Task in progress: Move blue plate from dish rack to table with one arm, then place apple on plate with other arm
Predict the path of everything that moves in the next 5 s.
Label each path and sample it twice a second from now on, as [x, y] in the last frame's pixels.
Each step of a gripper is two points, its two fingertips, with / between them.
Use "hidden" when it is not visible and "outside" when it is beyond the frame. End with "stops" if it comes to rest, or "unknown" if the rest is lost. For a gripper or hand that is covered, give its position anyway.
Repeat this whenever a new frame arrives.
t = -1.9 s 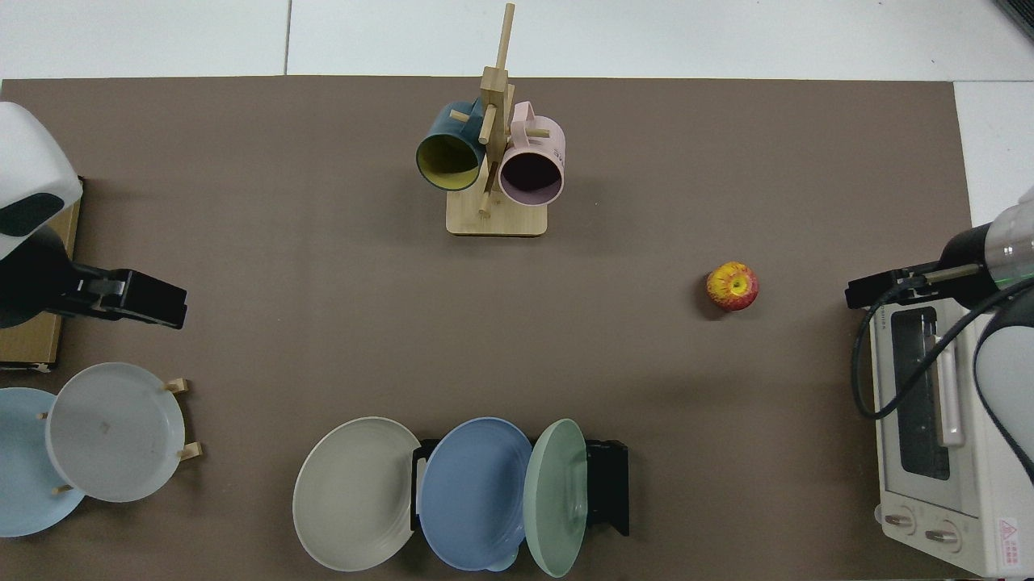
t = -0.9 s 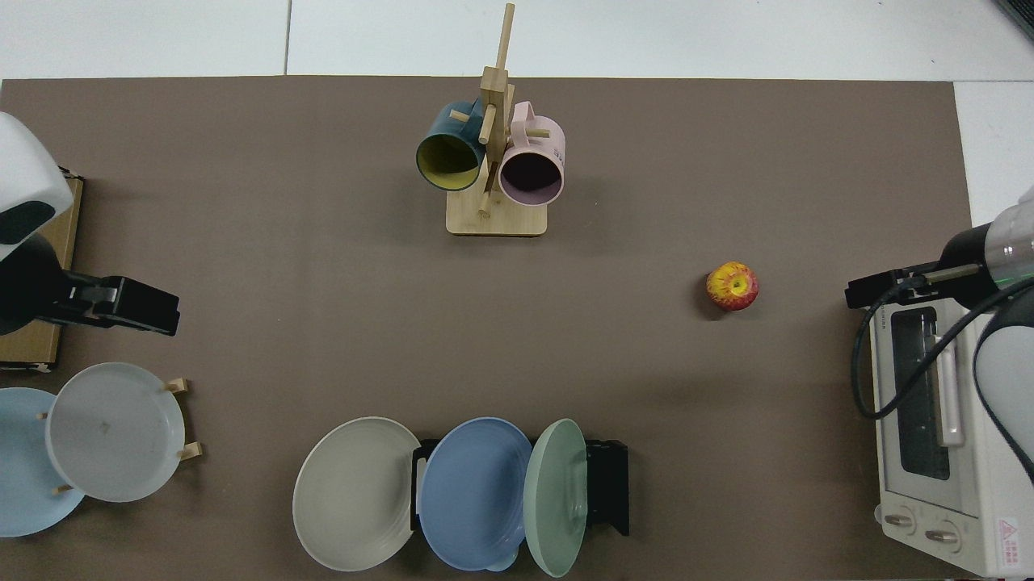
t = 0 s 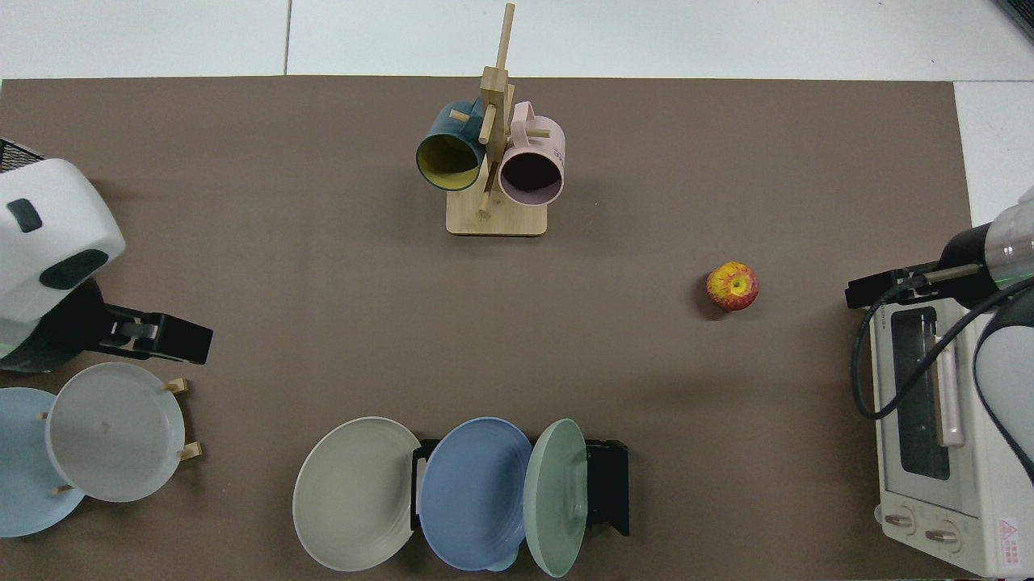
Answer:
blue plate: [477, 494] [477, 494] [477, 494] [477, 494] [481, 494] [449, 462] [427, 387] [429, 321] [454, 311] [494, 311] [507, 313]
robot's left gripper: [202, 353]/[102, 341] [360, 420]/[276, 406] [453, 480]/[383, 469] [477, 487]/[414, 482] [459, 488]/[440, 487] [417, 460]/[407, 460] [394, 378]/[384, 378] [392, 310]/[384, 312] [416, 304]/[410, 306] [461, 301]/[451, 302] [468, 290]/[422, 296]
robot's right gripper: [936, 288]/[858, 299] [936, 288]/[858, 299] [936, 288]/[858, 299] [936, 288]/[858, 299] [936, 288]/[858, 299] [944, 289]/[866, 298] [943, 289]/[865, 298] [938, 284]/[860, 294] [836, 273]/[772, 282] [768, 272]/[711, 281] [765, 272]/[710, 281]

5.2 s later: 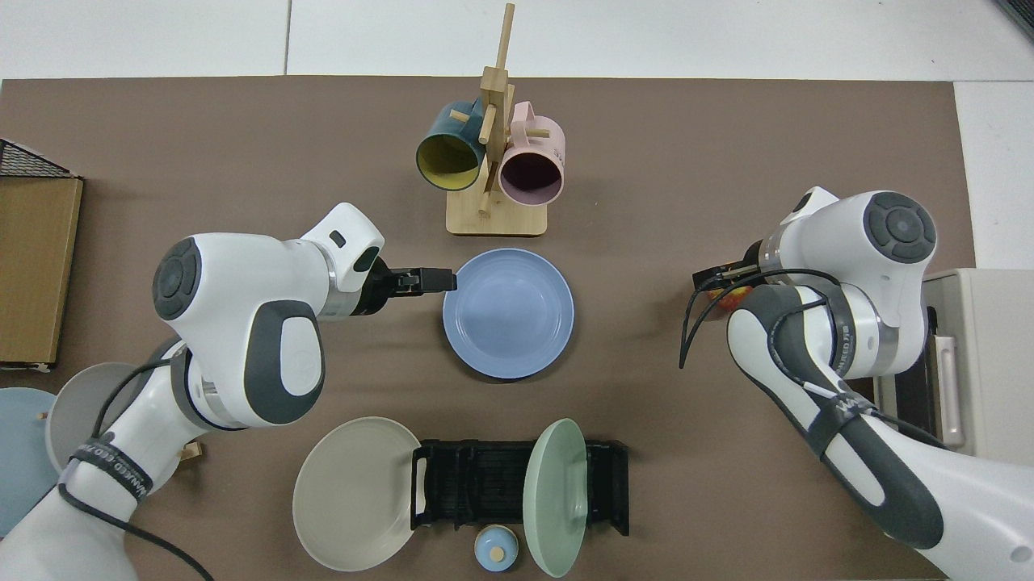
red and yellow apple: [732, 286] [732, 286] [732, 286] [711, 272] [625, 291] [532, 320] [507, 326] stops
robot's left gripper: [456, 282]/[405, 287] [354, 334]/[279, 326] [293, 321]/[207, 314] [267, 317]/[180, 312] [214, 296]/[119, 293] [192, 291]/[94, 288] [183, 290]/[84, 288] stops
robot's right gripper: [761, 275]/[706, 284] [767, 276]/[713, 284] [759, 281]/[713, 290] [739, 264]/[695, 270] [637, 296]/[587, 298] [538, 328]/[489, 331] [531, 324]/[485, 329] [531, 323]/[486, 328] [538, 321]/[485, 329] [583, 293]/[522, 301] [789, 290]/[716, 292]

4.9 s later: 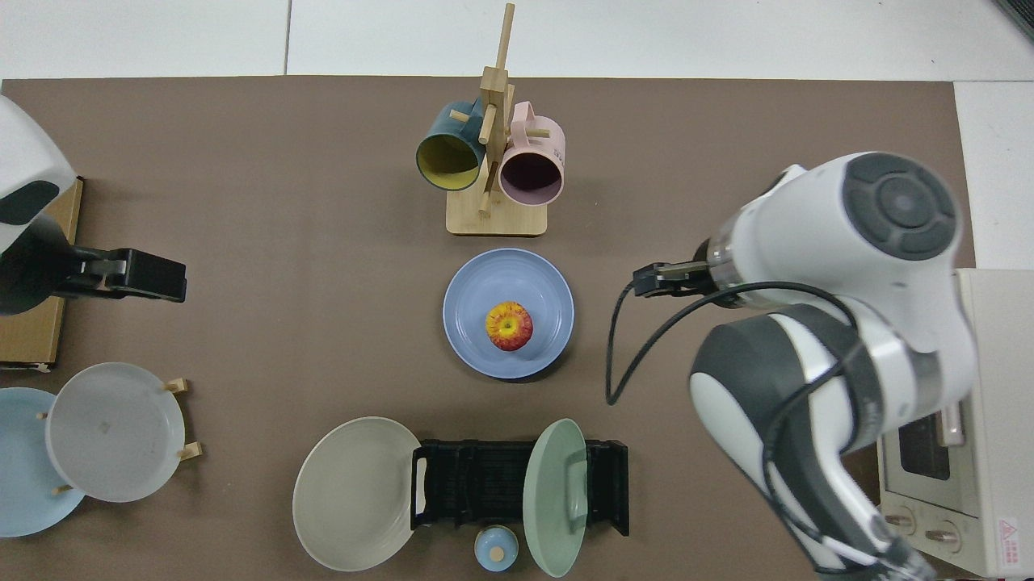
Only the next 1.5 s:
robot's right gripper: [722, 286]/[651, 289] [929, 304]/[850, 303] [949, 302]/[868, 299] [955, 283]/[872, 288]

